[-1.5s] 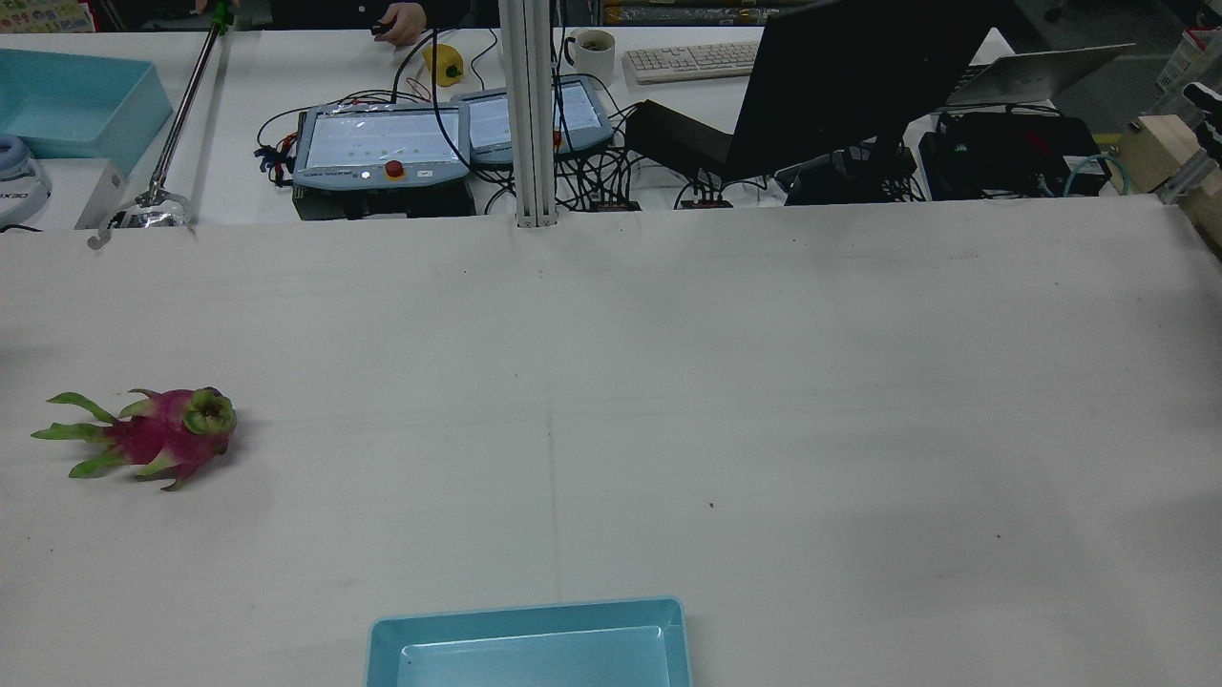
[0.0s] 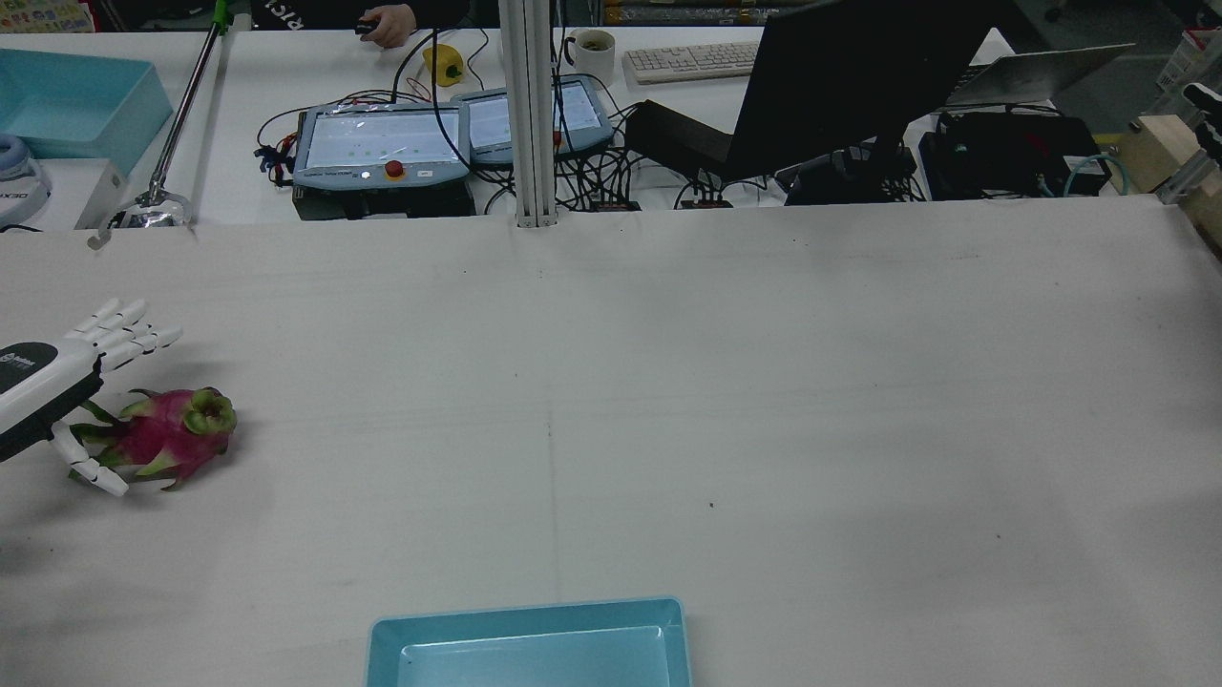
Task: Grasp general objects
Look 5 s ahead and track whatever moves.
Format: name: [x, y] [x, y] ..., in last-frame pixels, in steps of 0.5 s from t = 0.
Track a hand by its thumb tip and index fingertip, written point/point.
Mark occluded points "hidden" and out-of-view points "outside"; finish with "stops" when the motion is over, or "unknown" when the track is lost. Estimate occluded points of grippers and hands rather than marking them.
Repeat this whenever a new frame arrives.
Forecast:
pink dragon fruit: [160, 435] [164, 435] [168, 435] [183, 434] [256, 429] [314, 455] [337, 502] [373, 556] [454, 566] [513, 576] [509, 609]
five-fingered robot hand: [124, 490]/[180, 334] [135, 486]/[183, 355] [146, 482]/[186, 375] [167, 479]/[200, 392] [247, 479]/[278, 389] [281, 495]/[347, 417] [306, 545]/[382, 462] [338, 597]/[427, 516] [410, 610]/[506, 522] [466, 622]/[563, 529] [459, 658]/[563, 564]

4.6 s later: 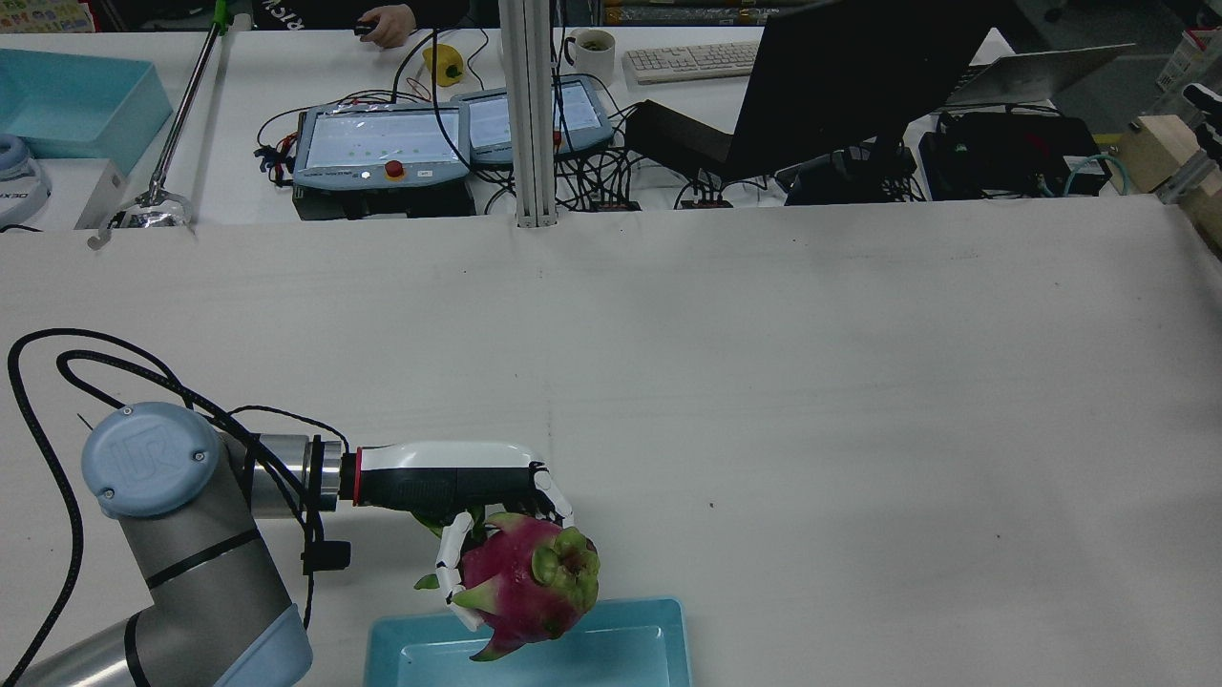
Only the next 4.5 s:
pink dragon fruit: [523, 578] [503, 615] [493, 643] [499, 667] [504, 683] hidden hidden hidden hidden hidden
five-fingered robot hand: [475, 624]/[573, 531] [451, 665]/[558, 572] [418, 684]/[555, 597] [395, 685]/[572, 611] [360, 653]/[558, 583] [300, 550]/[484, 467] [239, 442]/[409, 349] [165, 317]/[313, 221] [81, 271]/[203, 158] [34, 282]/[137, 160]

